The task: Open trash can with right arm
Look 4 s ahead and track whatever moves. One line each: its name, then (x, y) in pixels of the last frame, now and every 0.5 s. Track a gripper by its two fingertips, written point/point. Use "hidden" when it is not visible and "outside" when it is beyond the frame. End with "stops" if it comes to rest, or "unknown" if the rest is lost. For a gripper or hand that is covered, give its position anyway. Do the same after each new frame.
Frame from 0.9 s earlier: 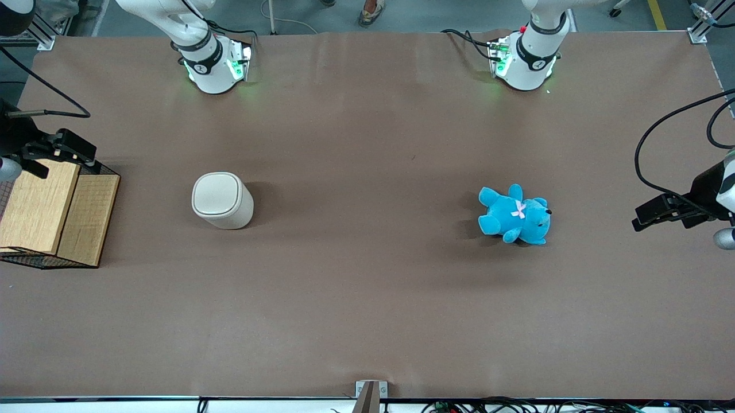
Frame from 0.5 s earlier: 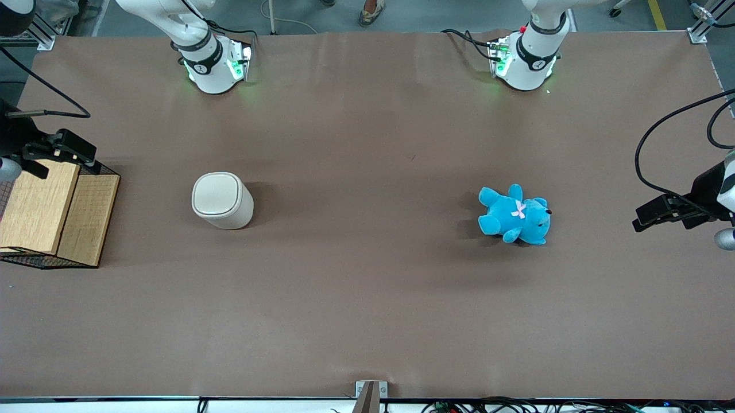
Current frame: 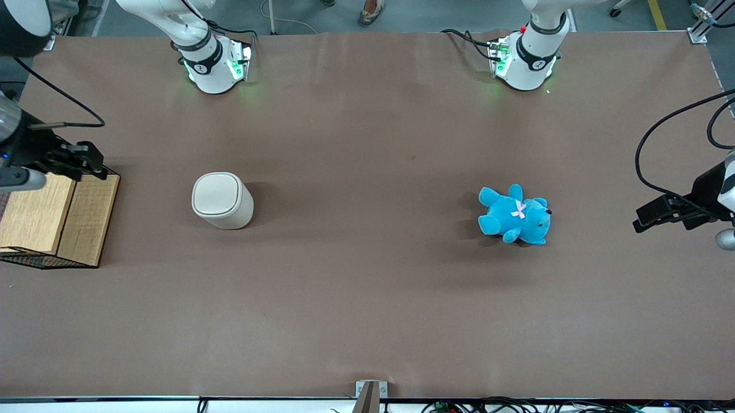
left gripper: (107, 172)/(105, 178) (160, 175)/(154, 193) (207, 177)/(198, 206) (221, 182)/(214, 212) (217, 184)/(211, 211) (178, 182)/(174, 198) (138, 178)/(137, 184) (104, 159)/(102, 165) (98, 158)/(95, 163)

